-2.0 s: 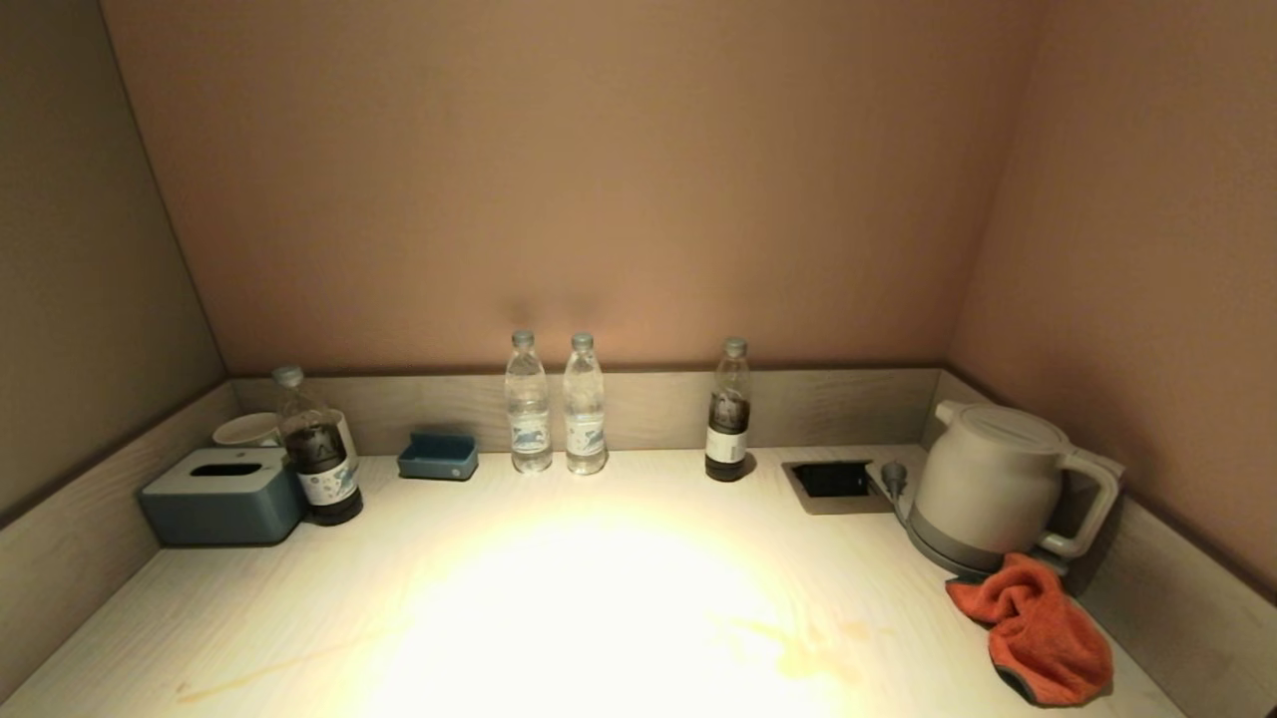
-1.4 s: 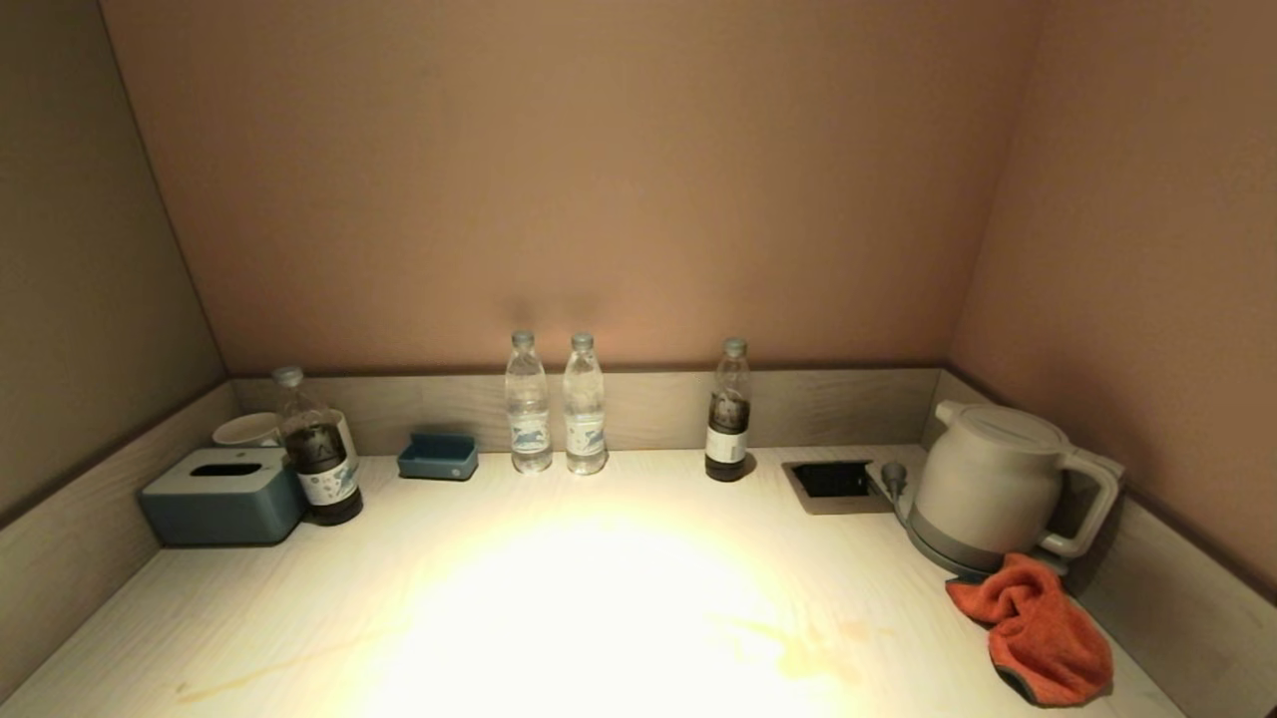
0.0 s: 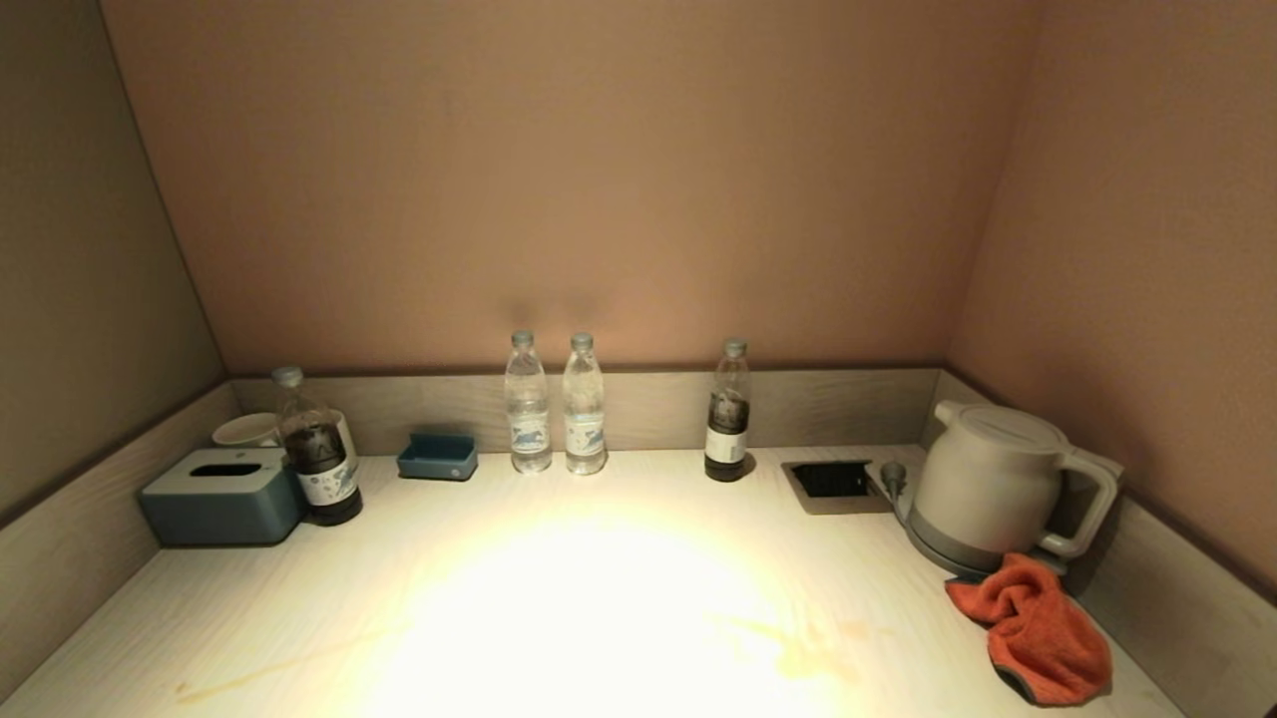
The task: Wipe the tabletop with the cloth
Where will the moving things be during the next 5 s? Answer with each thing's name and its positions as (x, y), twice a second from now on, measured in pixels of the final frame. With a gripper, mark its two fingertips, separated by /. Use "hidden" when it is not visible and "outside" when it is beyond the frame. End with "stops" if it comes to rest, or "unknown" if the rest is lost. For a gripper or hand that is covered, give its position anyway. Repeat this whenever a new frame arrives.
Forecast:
orange cloth: (1038, 630) (1038, 630) (1038, 630) (1038, 630) (1038, 630) (1038, 630) (1038, 630) (1040, 631) (1042, 629) (1042, 624) (1048, 564)
robot's right gripper: outside (1198, 422)/(1199, 421) (1027, 455)/(1028, 455) (1031, 537)/(1031, 537) (1034, 554)/(1035, 554) (1021, 558)/(1067, 556) (993, 581)/(1077, 578) (972, 595)/(1065, 592) (981, 596)/(1060, 596) (1018, 598)/(1024, 598) (1022, 543)/(1029, 543)

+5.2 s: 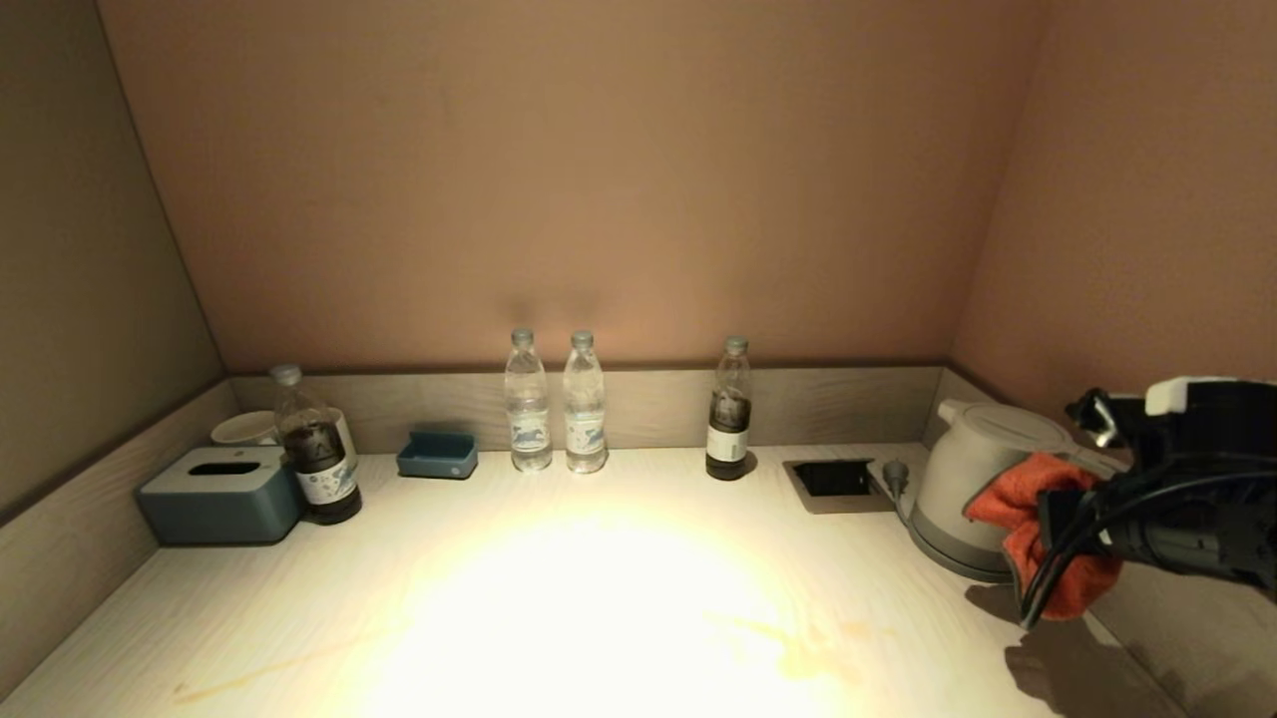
orange cloth: (1051, 529) (984, 458) (912, 401) (907, 451) (934, 440) (943, 457) (943, 551) (941, 638) (924, 634) (914, 610) (919, 620)
robot's right gripper: (1033, 497)/(1040, 497) (985, 375)/(991, 376) (892, 358)/(898, 359) (896, 429)/(902, 429) (929, 400)/(936, 401) (923, 383)/(929, 384) (902, 494)/(908, 494) (913, 581)/(920, 581) (896, 582)/(902, 581) (895, 563)/(901, 563) (913, 569)/(919, 569)

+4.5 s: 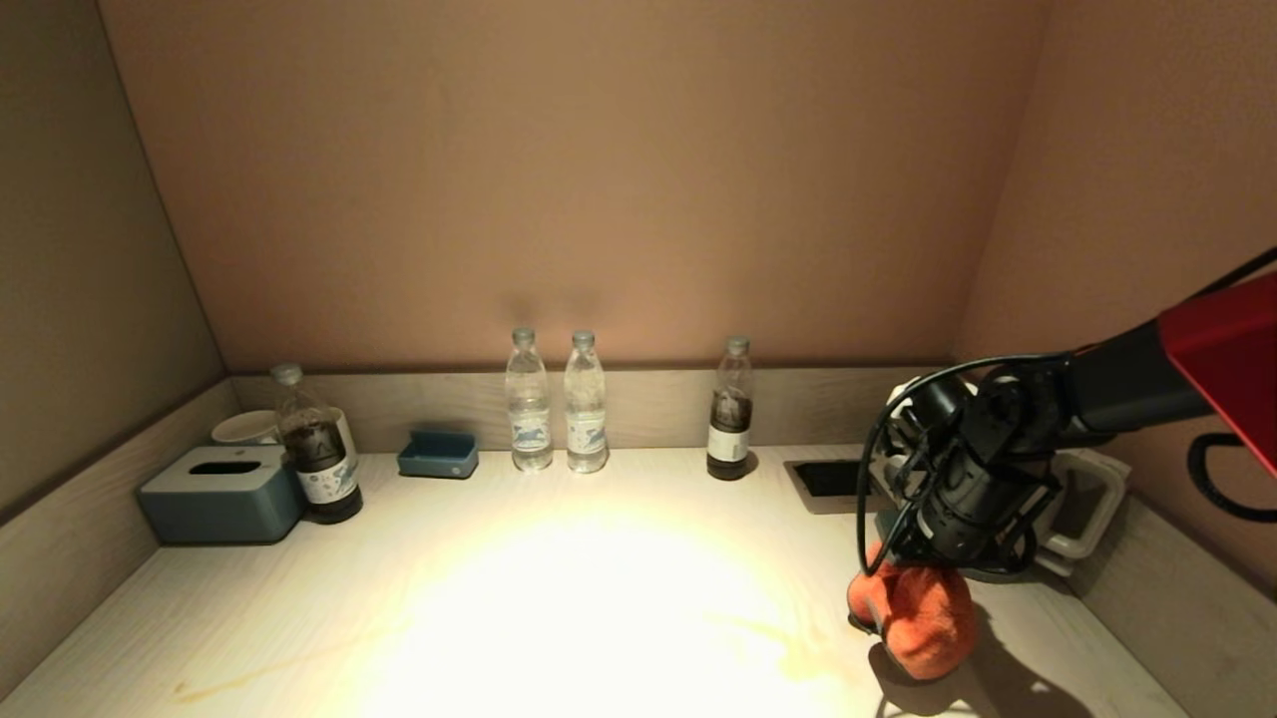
orange cloth: (914, 608) (919, 620) (925, 633) (917, 640) (907, 646) (896, 653) (869, 660) (842, 667) (807, 660) (767, 642) (768, 626)
robot's right gripper: (899, 562)/(905, 562) (913, 570)/(919, 570) (903, 590)/(909, 590) (893, 598)/(898, 598) (873, 609)/(878, 609) (850, 620)/(855, 620) (826, 626)/(832, 625) (790, 639)/(795, 637) (759, 628)/(764, 626) (719, 606)/(723, 603) (741, 585)/(745, 583)

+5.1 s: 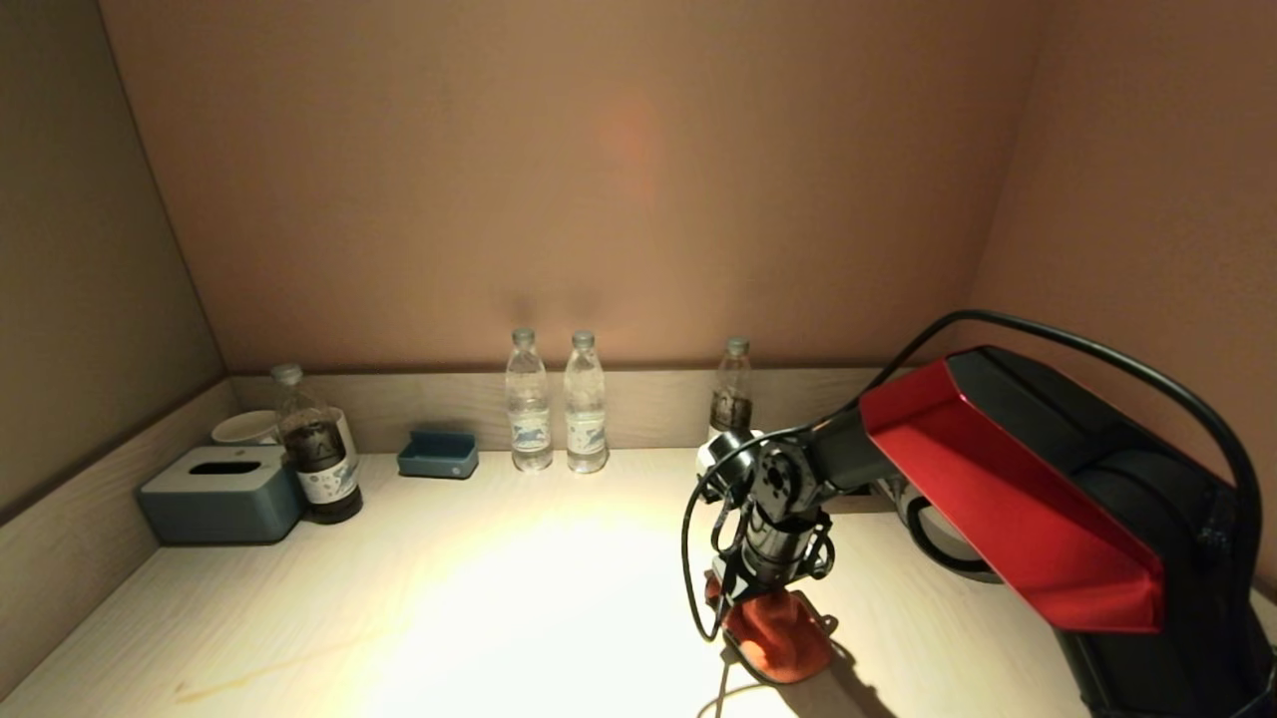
orange cloth: (770, 624) (830, 635) (859, 639) (885, 643) (912, 646) (850, 632) (787, 628) (736, 653) (705, 682) (714, 709) (681, 714)
robot's right gripper: (745, 584)/(750, 583) (807, 596)/(812, 595) (872, 594)/(877, 593) (911, 604)/(917, 603) (867, 599)/(873, 598) (806, 592)/(811, 591) (746, 582)/(751, 580) (667, 593)/(672, 591) (671, 647)/(677, 643) (685, 690)/(690, 686) (645, 705)/(651, 701)

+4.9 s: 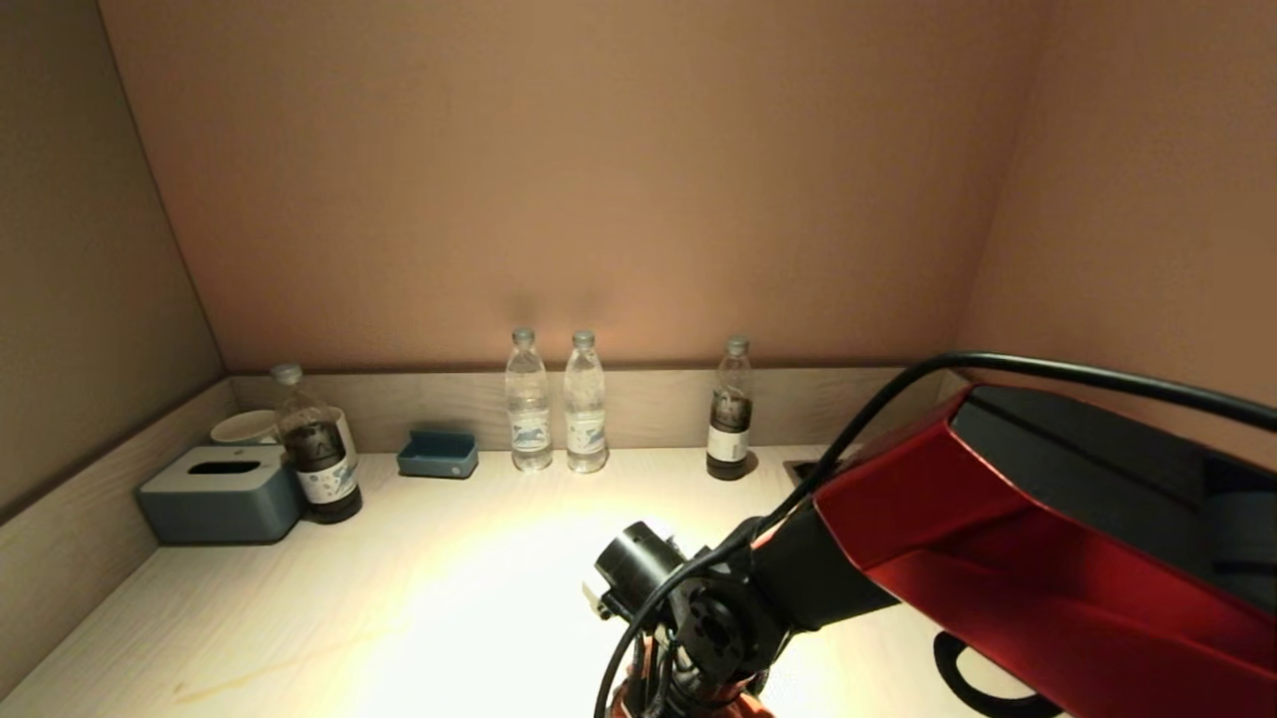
orange cloth: (694, 714) (646, 715) (597, 715) (552, 716) (523, 716) hidden hidden hidden (517, 672) (562, 648) (620, 606)
robot's right gripper: (659, 700)/(664, 696) (611, 710)/(617, 705) (561, 706)/(566, 700) outside/(508, 716) outside outside (406, 715)/(411, 708) (453, 654)/(458, 649) (485, 650)/(489, 645) (529, 631)/(532, 626) (594, 578)/(598, 575)

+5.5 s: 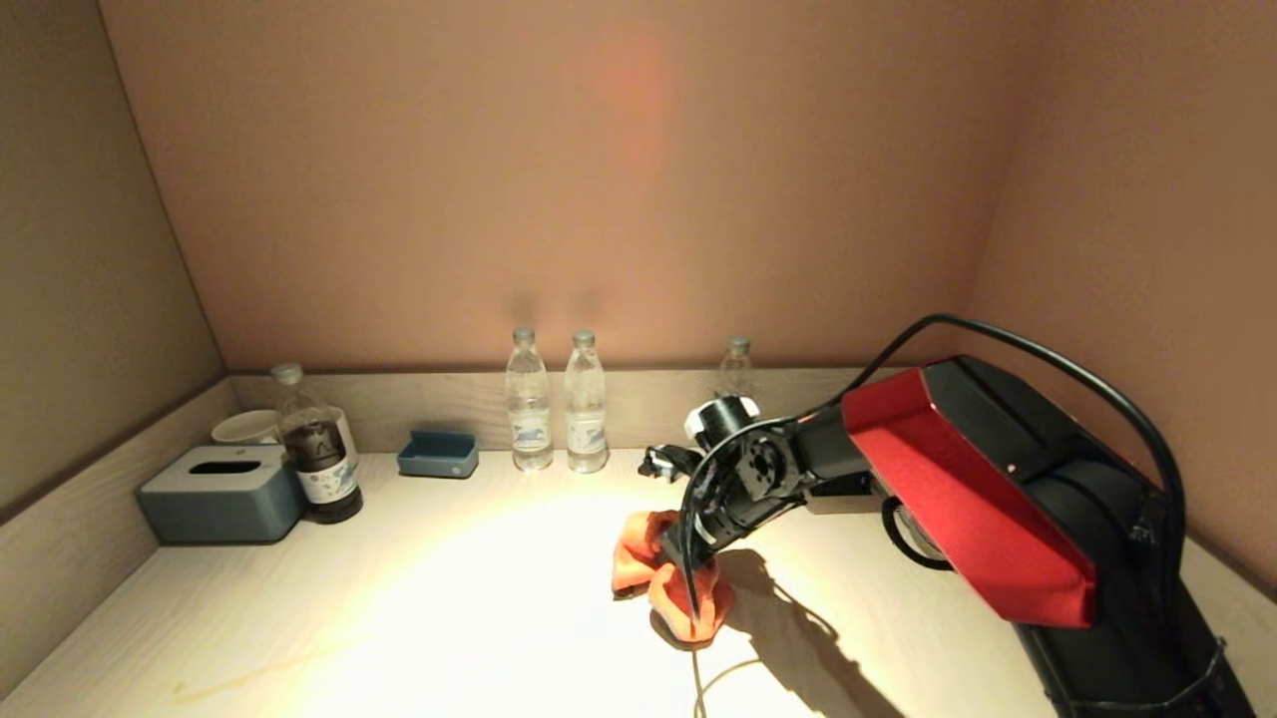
orange cloth: (672, 574) (699, 573) (690, 584) (660, 605) (623, 632) (574, 675) (554, 681) (596, 624) (653, 573) (691, 547) (664, 550)
robot's right gripper: (654, 546)/(657, 543) (683, 544)/(686, 542) (677, 555)/(681, 553) (618, 592)/(622, 588) (579, 627)/(583, 623) (527, 677)/(531, 672) (500, 689)/(504, 683) (574, 585)/(577, 581) (660, 536)/(664, 534) (675, 512)/(678, 510) (629, 528)/(633, 526)

